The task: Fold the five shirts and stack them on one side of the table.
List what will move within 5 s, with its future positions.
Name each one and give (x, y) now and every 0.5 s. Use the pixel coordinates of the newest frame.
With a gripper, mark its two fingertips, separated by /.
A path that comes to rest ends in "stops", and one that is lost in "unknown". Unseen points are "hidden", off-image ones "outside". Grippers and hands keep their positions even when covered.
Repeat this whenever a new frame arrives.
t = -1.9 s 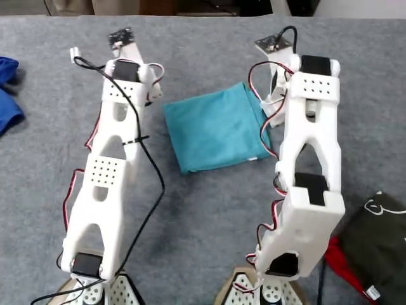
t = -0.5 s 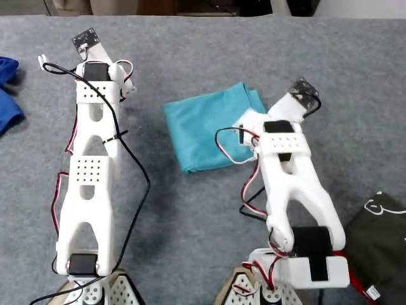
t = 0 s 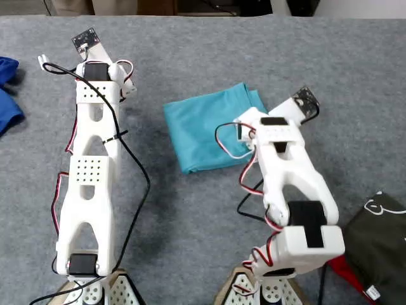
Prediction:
folded teal shirt: (218, 129) (219, 129) (267, 152) (316, 175) (364, 198) (372, 211) (379, 224) (385, 234) stops
left gripper: (121, 104)/(112, 105) (121, 104)/(112, 105) (121, 104)/(112, 105) (121, 104)/(112, 105) (121, 104)/(112, 105) (121, 104)/(112, 105) (121, 104)/(112, 105) (109, 106)/(99, 107) (46, 115)/(33, 118) outside outside
right gripper: (245, 137)/(260, 150) (255, 135)/(261, 141) (304, 159)/(309, 165) (352, 184)/(356, 189) (401, 208)/(403, 213) outside outside outside outside outside (336, 159)/(353, 166)

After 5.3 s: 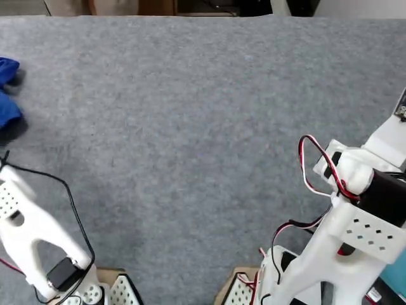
royal blue T-shirt: (7, 95) (19, 97) (45, 103) (109, 124) (140, 144) (140, 144) (140, 144) (139, 143) (169, 137) (218, 129) (267, 142)
left gripper: outside (18, 102)/(13, 105) (57, 87)/(52, 90) (160, 123)/(151, 126) (136, 146)/(115, 157) (44, 137)/(23, 151) outside outside outside outside (81, 189)/(58, 198)
right gripper: (336, 159)/(353, 166) (336, 159)/(353, 166) (336, 159)/(353, 166) (333, 157)/(350, 164) (300, 146)/(316, 152) (191, 127)/(207, 128) (120, 136)/(133, 135) (110, 151)/(118, 150) (178, 129)/(184, 129) (286, 92)/(291, 95) (381, 130)/(385, 133)

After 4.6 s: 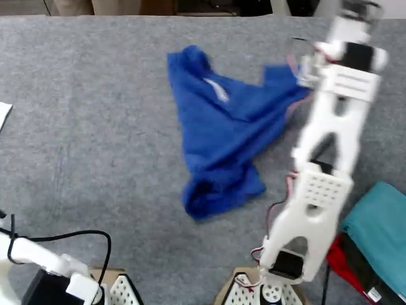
royal blue T-shirt: (228, 127) (277, 146) (289, 154) (289, 154) (273, 154) (234, 156) (197, 162) (160, 168) (165, 172) (181, 175) (197, 179)
left gripper: outside (81, 189)/(58, 198) (200, 170)/(179, 183) (225, 195)/(212, 203) (206, 197)/(201, 200) (148, 173)/(142, 178) (108, 173)/(98, 181) (68, 173)/(54, 184) (79, 164)/(67, 174) (101, 154)/(93, 161) (124, 144)/(119, 149)
right gripper: (307, 85)/(312, 88) (400, 141)/(403, 145) outside outside outside outside outside (181, 108)/(194, 107) (210, 120)/(221, 120) (247, 136)/(255, 136) (283, 151)/(289, 152)

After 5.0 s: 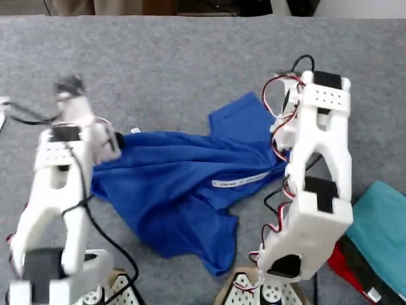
royal blue T-shirt: (197, 179) (195, 182) (193, 186) (192, 189) (193, 188) (195, 187) (192, 184) (187, 182) stops
left gripper: (124, 144)/(119, 149) (129, 158)/(124, 163) (133, 172)/(128, 178) (137, 183)/(132, 189) (137, 183)/(132, 189) (139, 190)/(133, 195) (127, 188)/(115, 194) (102, 160)/(78, 171) (117, 154)/(93, 168) (124, 153)/(99, 165) (125, 157)/(109, 161)
right gripper: (283, 151)/(289, 152) (265, 135)/(275, 137) (247, 119)/(260, 121) (234, 106)/(249, 108) (244, 105)/(254, 107) (255, 98)/(261, 100) (260, 88)/(266, 89) (260, 89)/(266, 91) (259, 93)/(265, 95) stops

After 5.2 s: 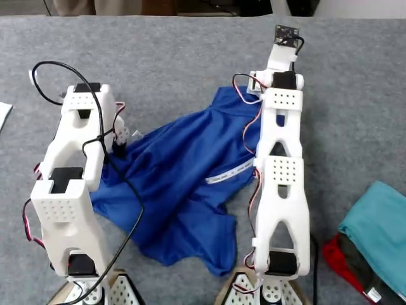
royal blue T-shirt: (187, 182) (185, 180) (184, 179) (184, 179) (184, 179) (184, 179) (183, 178) (182, 176) (181, 173) (180, 170) (178, 167)
left gripper: (122, 158)/(113, 159) (108, 125)/(99, 127) (100, 114)/(89, 115) (110, 142)/(92, 142) (119, 160)/(102, 163) (121, 159)/(100, 163) (113, 147)/(100, 150) (106, 136)/(100, 137) (107, 133)/(100, 135) (107, 131)/(100, 133) (101, 110)/(87, 117)

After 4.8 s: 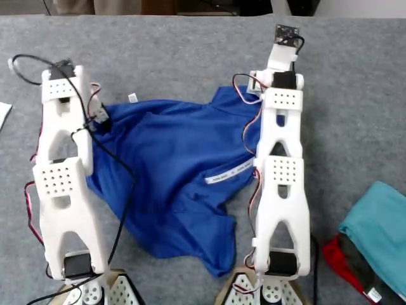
royal blue T-shirt: (179, 168) (178, 166) (178, 166) (178, 165) (178, 164) (179, 154) (185, 113) (207, 135) (233, 173) (200, 124) (195, 116)
left gripper: (108, 130)/(100, 132) (91, 81)/(66, 94) (112, 86)/(93, 102) (109, 87)/(94, 98) (106, 88)/(96, 94) (101, 82)/(94, 85) (83, 49)/(77, 54) (51, 91)/(45, 96) (15, 151)/(9, 155) (38, 98)/(22, 102) (79, 72)/(65, 76)
right gripper: (259, 93)/(265, 95) (259, 93)/(265, 95) (259, 93)/(265, 95) (259, 91)/(266, 93) (260, 89)/(266, 91) (263, 76)/(270, 78) (280, 20)/(286, 23) (335, 15)/(341, 18) (400, 23)/(405, 25) outside outside

